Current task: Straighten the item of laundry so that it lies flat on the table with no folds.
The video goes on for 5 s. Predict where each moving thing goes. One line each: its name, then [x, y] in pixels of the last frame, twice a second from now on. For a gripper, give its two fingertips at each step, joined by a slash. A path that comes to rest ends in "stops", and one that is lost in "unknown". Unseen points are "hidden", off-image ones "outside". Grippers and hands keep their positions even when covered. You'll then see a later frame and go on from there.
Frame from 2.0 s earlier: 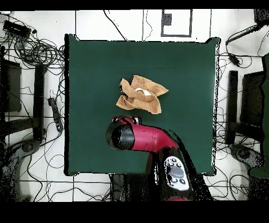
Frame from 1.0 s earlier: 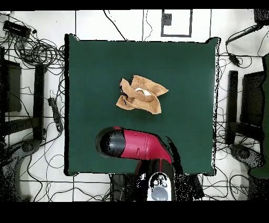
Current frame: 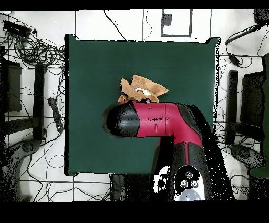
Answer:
gripper: [138, 109]/[147, 106] [126, 98]/[135, 93] [120, 92]/[131, 92] [145, 95]/[153, 100] [170, 115]/[175, 123] [155, 122]/[159, 130] [134, 118]/[139, 125] [144, 103]/[150, 111] [158, 102]/[163, 109] [148, 99]/[153, 106] [132, 101]/[138, 108]

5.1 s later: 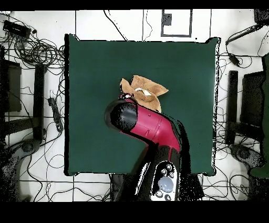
gripper: [133, 100]/[139, 107] [138, 100]/[143, 107] [142, 94]/[147, 101] [139, 92]/[144, 98] [138, 96]/[143, 103] [133, 99]/[138, 106] [133, 103]/[138, 109] [135, 105]/[140, 111] [136, 106]/[141, 112] [140, 103]/[145, 110] [141, 104]/[146, 111]

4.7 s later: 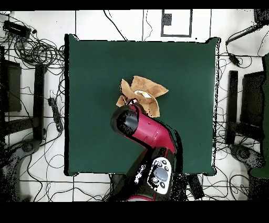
gripper: [141, 103]/[145, 111] [141, 105]/[146, 112] [139, 100]/[144, 107] [137, 104]/[142, 111] [134, 107]/[139, 113] [126, 118]/[132, 125] [132, 117]/[137, 124] [138, 103]/[143, 110] [140, 97]/[144, 104] [135, 103]/[138, 110] [132, 104]/[135, 112]

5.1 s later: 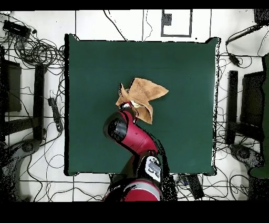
gripper: [132, 104]/[135, 112] [130, 106]/[133, 114] [128, 110]/[131, 117] [126, 112]/[129, 119] [124, 118]/[127, 125] [133, 121]/[135, 129] [126, 127]/[129, 134] [120, 123]/[124, 130] [131, 118]/[134, 126] [136, 117]/[141, 124] [132, 108]/[140, 111]

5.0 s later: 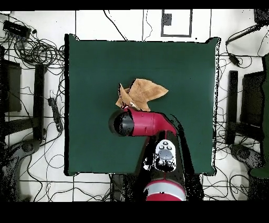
gripper: [134, 111]/[141, 115] [123, 100]/[132, 102] [121, 95]/[130, 96] [123, 94]/[131, 94] [123, 94]/[131, 94] [130, 92]/[135, 92] [137, 93]/[137, 93] [134, 93]/[143, 94] [133, 93]/[142, 94] [131, 101]/[139, 102] [135, 100]/[135, 100]

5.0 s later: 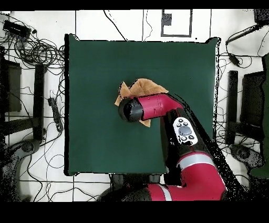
tan towel: [139, 100] [145, 101] [158, 111] [167, 112] [168, 111] [168, 108] [164, 111] [152, 119] [148, 125] [147, 127] [147, 127]
gripper: [135, 101]/[135, 101] [146, 104]/[146, 104] [170, 112]/[170, 112] [179, 113]/[179, 113] [176, 111]/[176, 111] [174, 102]/[174, 102] [169, 111]/[169, 111] [143, 129]/[143, 129] [129, 131]/[134, 138] [123, 139]/[122, 147] [134, 160]/[131, 169]

